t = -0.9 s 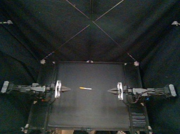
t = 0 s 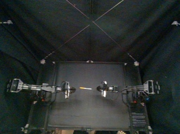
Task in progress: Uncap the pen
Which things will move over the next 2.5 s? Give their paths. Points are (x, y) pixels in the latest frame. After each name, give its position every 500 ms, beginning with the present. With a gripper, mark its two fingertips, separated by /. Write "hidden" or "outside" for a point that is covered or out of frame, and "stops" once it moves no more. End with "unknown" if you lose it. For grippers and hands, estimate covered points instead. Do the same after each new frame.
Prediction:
white pen with orange cap: (85, 88) (85, 88) (86, 89) (87, 90) (87, 91) (88, 92)
left gripper: (76, 90)/(76, 89) (77, 92)/(77, 88) (78, 94)/(78, 88) (81, 94)/(81, 88) (84, 94)/(84, 89) (86, 94)/(86, 90)
right gripper: (96, 88)/(96, 89) (92, 88)/(92, 90) (89, 88)/(89, 91) (89, 89)/(89, 92) (90, 91)/(90, 92) (90, 92)/(90, 93)

